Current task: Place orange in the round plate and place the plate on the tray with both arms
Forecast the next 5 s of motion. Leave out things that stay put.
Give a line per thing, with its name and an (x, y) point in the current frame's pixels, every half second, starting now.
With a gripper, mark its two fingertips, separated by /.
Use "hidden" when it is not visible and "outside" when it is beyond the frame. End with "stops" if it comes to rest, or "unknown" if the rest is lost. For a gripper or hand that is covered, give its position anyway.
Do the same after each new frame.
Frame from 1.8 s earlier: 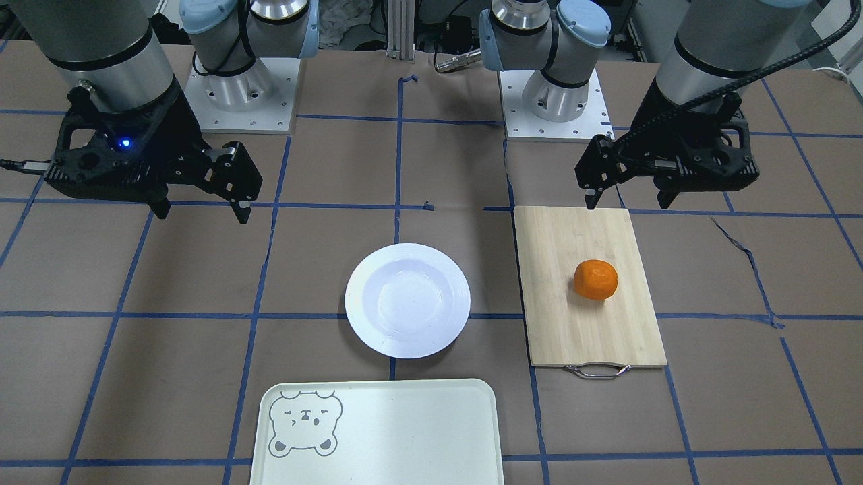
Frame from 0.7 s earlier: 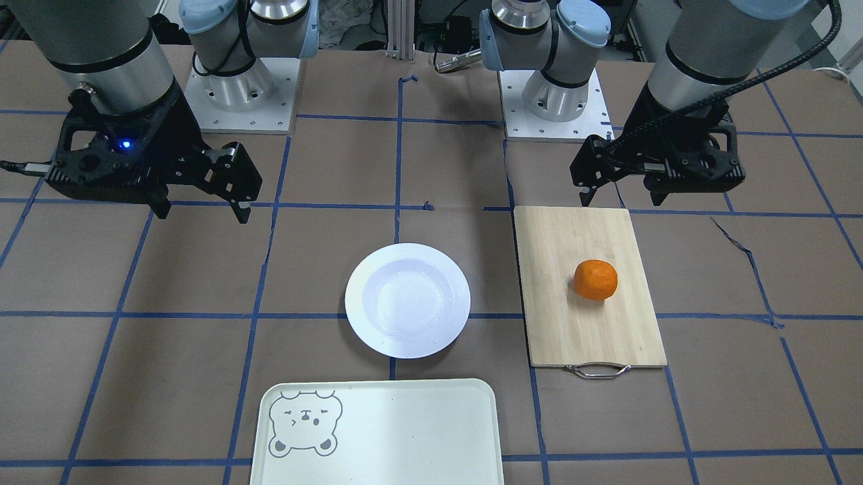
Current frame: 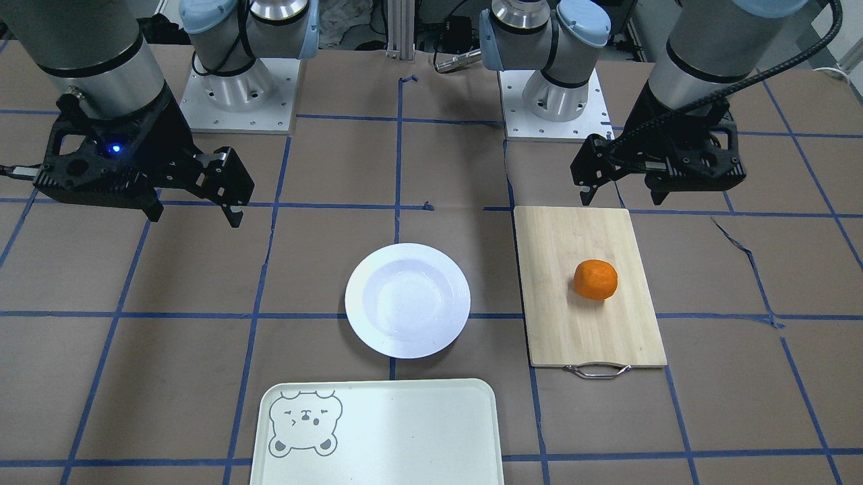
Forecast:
orange: (596, 279) (596, 279) (596, 279) (596, 279) (596, 279) (596, 279) (595, 279) (594, 280) (595, 282) (563, 289) (479, 300)
robot's left gripper: (651, 200)/(587, 201) (652, 200)/(588, 201) (654, 200)/(590, 202) (658, 210)/(596, 214) (664, 237)/(611, 245) (645, 246)/(599, 259) (627, 259)/(586, 274) (611, 274)/(572, 285) (612, 281)/(579, 292) (589, 285)/(555, 302) (494, 295)/(460, 315)

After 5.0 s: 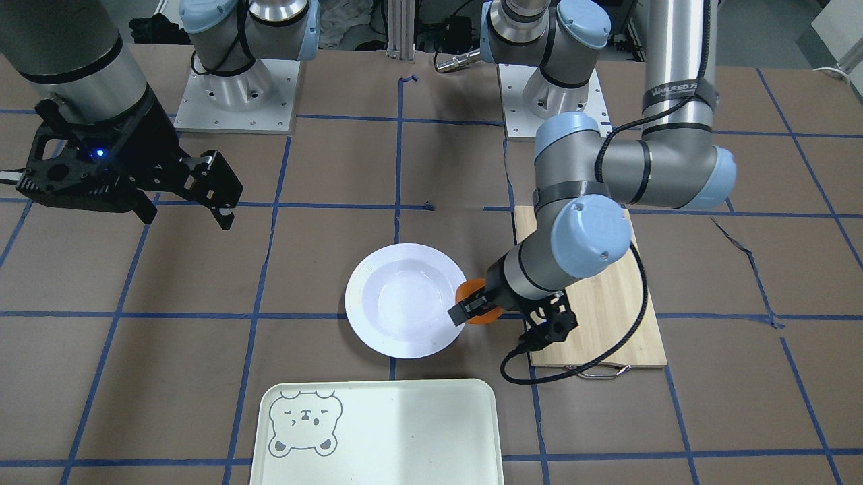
orange: (479, 300) (430, 296) (429, 295) (428, 294) (414, 303) (411, 303) (410, 302) (411, 301) (413, 301) (417, 302) (418, 316)
white round plate: (407, 300) (407, 300) (407, 300) (407, 300) (407, 300) (407, 300) (407, 300) (407, 300) (408, 301) (409, 305) (407, 320)
robot's left gripper: (494, 295)/(460, 315) (443, 291)/(409, 307) (442, 293)/(397, 309) (520, 305)/(470, 317) (592, 303)/(541, 315) (624, 283)/(574, 297) (630, 250)/(574, 254) (632, 229)/(573, 227) (632, 214)/(573, 213) stops
robot's right gripper: (226, 225)/(155, 220) (223, 225)/(154, 219) (218, 232)/(149, 226) (242, 257)/(178, 252) (305, 304)/(253, 303) (366, 303)/(322, 307) (378, 304)/(337, 306) (382, 300)/(345, 302) (389, 299)/(360, 301) (380, 300)/(372, 301) (372, 307)/(369, 307)

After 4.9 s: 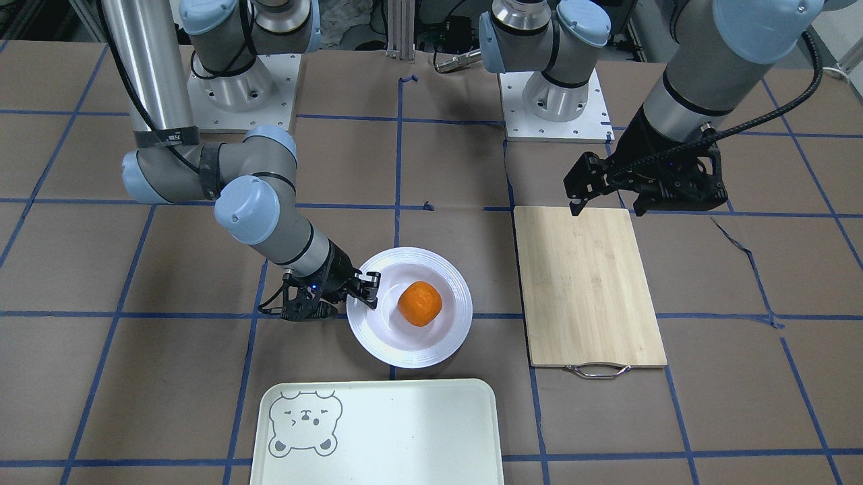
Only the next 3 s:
orange: (419, 303) (414, 351) (409, 399) (403, 447) (393, 455) (383, 459) (378, 462)
white round plate: (410, 307) (398, 353) (386, 399) (374, 445) (372, 450) stops
robot's right gripper: (374, 304)/(370, 304) (366, 322)/(363, 322) (352, 396)/(349, 395) (333, 446)/(330, 445) (327, 452)/(315, 448) (305, 439)/(256, 427) (267, 334)/(202, 330)

